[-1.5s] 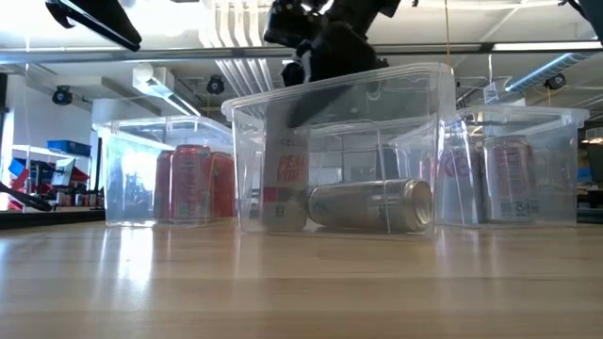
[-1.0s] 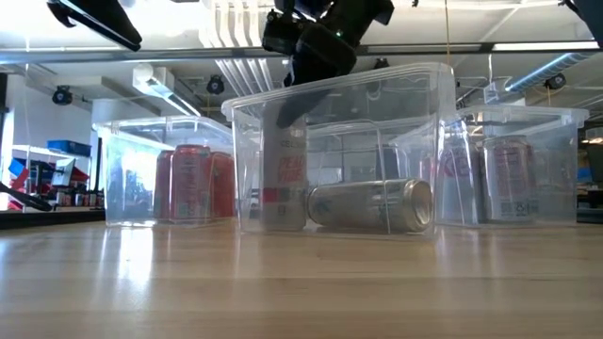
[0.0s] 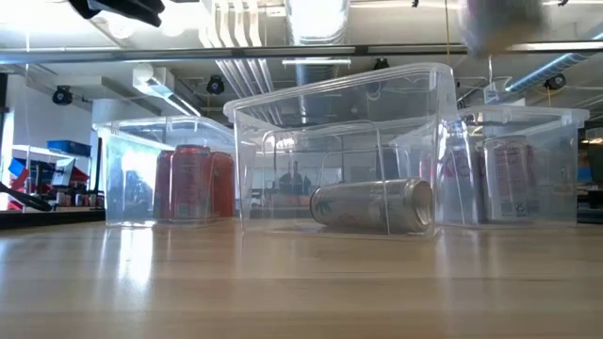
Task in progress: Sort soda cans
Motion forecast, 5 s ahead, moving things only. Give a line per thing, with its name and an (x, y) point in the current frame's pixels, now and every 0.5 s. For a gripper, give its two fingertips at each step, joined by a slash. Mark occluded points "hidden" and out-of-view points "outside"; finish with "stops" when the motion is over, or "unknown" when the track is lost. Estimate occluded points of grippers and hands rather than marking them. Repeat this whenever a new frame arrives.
silver Celsius can: (499, 14) (530, 56) (560, 98) (584, 132) stops
silver Celsius can: (370, 205) (370, 205) (370, 205) (367, 205) (353, 203) (331, 197) (279, 177) (227, 156) (163, 141) (153, 154) (158, 158)
clear plastic bin: (339, 153) (339, 153) (339, 153) (339, 151) (340, 138) (334, 125) (298, 114) (262, 103) (201, 98) (176, 110) (178, 115)
left gripper: (159, 24)/(164, 9) (193, 57)/(206, 50) (226, 89)/(247, 90) (253, 115)/(279, 122) (256, 115)/(273, 119) (259, 115)/(268, 117) outside outside outside (98, 8)/(106, 5) outside
right gripper: outside outside outside (579, 28)/(599, 14) outside outside outside outside (214, 77)/(222, 83) (161, 103)/(180, 123) (135, 94)/(199, 102)

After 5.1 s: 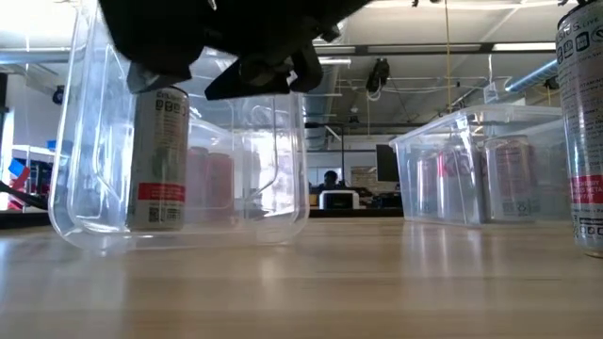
silver Celsius can: (159, 158) (196, 156) (232, 153) (256, 146) (282, 119) (301, 102) (288, 123) (259, 155) (216, 137) (211, 138) (206, 168)
clear plastic bin: (179, 115) (214, 113) (250, 112) (270, 103) (286, 74) (308, 66) (303, 89) (237, 109) (203, 102) (209, 105) (221, 118)
right gripper: (131, 91)/(206, 96) (148, 107)/(223, 111) (165, 123)/(240, 126) (181, 128)/(254, 127) (213, 125)/(278, 100) (236, 102)/(291, 79) (193, 83)/(263, 72) (175, 50)/(245, 43) (203, 122)/(247, 115) (224, 166)/(250, 141) (224, 169)/(256, 155)

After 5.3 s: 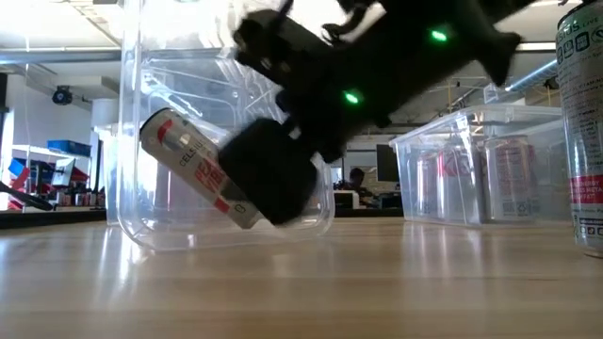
silver Celsius can: (206, 168) (218, 171) (217, 167) (275, 185) (334, 202) (330, 202) (322, 136) (351, 80) (357, 76) (335, 58) (363, 2)
clear plastic bin: (221, 118) (229, 120) (231, 122) (239, 120) (247, 118) (243, 118) (245, 123) (301, 115) (312, 115) (290, 127) (309, 141)
left gripper: outside (134, 33)/(149, 24) (135, 73)/(147, 62) (159, 65)/(170, 56) (183, 57)/(193, 51) (155, 69)/(164, 62) outside outside outside (211, 8)/(220, 5) (160, 70)/(179, 64)
right gripper: (236, 193)/(269, 179) (253, 190)/(278, 179) (253, 168)/(273, 165) (263, 186)/(275, 176) (273, 204)/(277, 186) (268, 194)/(273, 179) (241, 131)/(251, 118) (266, 75)/(276, 63) (272, 72)/(283, 60) (258, 51)/(270, 41) outside

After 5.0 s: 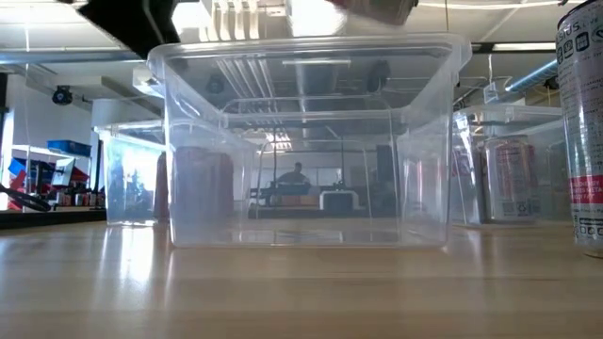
silver Celsius can: (363, 2) hidden hidden hidden hidden hidden (481, 1) (490, 10) (497, 20) stops
clear plastic bin: (309, 141) (299, 141) (297, 141) (304, 132) (313, 143) (322, 158) (317, 167) (317, 167) (317, 167) (317, 167) (323, 167)
left gripper: (160, 70)/(179, 64) (137, 56)/(188, 55) (143, 105)/(199, 96) (236, 100)/(253, 95) (285, 112)/(291, 110) (318, 134)/(323, 132) (318, 124)/(323, 121) (322, 114)/(326, 109) (313, 119)/(321, 113) (287, 147)/(295, 146) (285, 144)/(290, 142)

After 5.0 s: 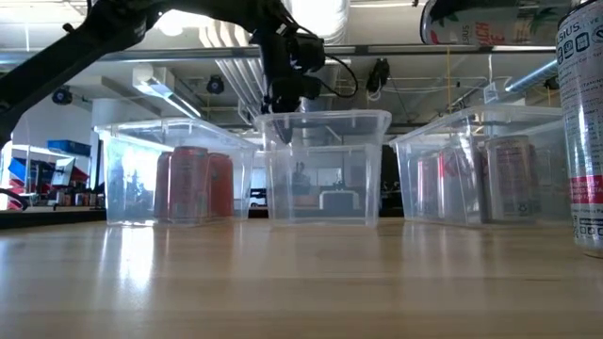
silver Celsius can: (496, 21) (446, 12) (394, 7) (352, 16) (346, 21) (349, 24) (351, 23) (358, 20) (362, 20) (360, 33) (358, 35)
left gripper: (285, 144)/(290, 142) (284, 67)/(299, 86) (287, 6)/(307, 36) (307, 24)/(320, 38) (322, 42)/(340, 64) (322, 18)/(344, 42) (332, 14)/(349, 38) (338, 7)/(355, 31) (339, 2)/(356, 28) stops
right gripper: (431, 17)/(438, 8) outside outside outside outside outside (325, 0)/(341, 3) (326, 0)/(342, 2) (328, 0)/(344, 2) (322, 5)/(340, 12) (320, 6)/(339, 15)

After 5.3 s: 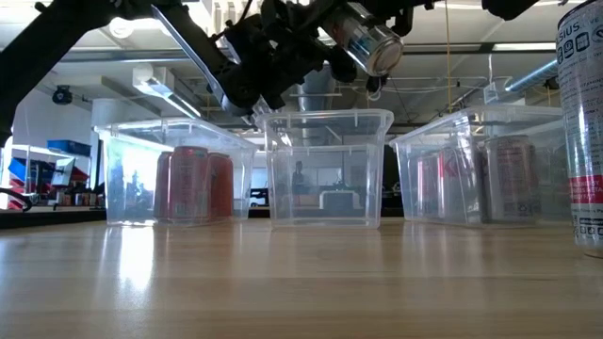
silver Celsius can: (358, 35) (350, 43) (347, 73) (348, 115) (345, 117) (344, 115) (338, 109) (338, 106) (332, 135) (319, 168) (317, 175)
clear plastic bin: (325, 167) (325, 167) (330, 165) (338, 164) stops
left gripper: (337, 1)/(358, 32) (341, 13)/(352, 49) (346, 49)/(351, 74) (357, 100)/(352, 108) (357, 103)/(352, 111) (356, 102)/(351, 110) (351, 96)/(347, 106) (337, 77)/(339, 107) (283, 70)/(293, 93) (241, 39)/(256, 68) (229, 31)/(246, 61)
right gripper: (320, 6)/(339, 15) (317, 3)/(347, 21) (330, 3)/(346, 6) (335, 18)/(354, 16) (329, 47)/(355, 46) (323, 81)/(347, 79) (321, 80)/(341, 77) (322, 75)/(341, 73) (315, 108)/(332, 106) (302, 138)/(319, 137) (301, 146)/(318, 145)

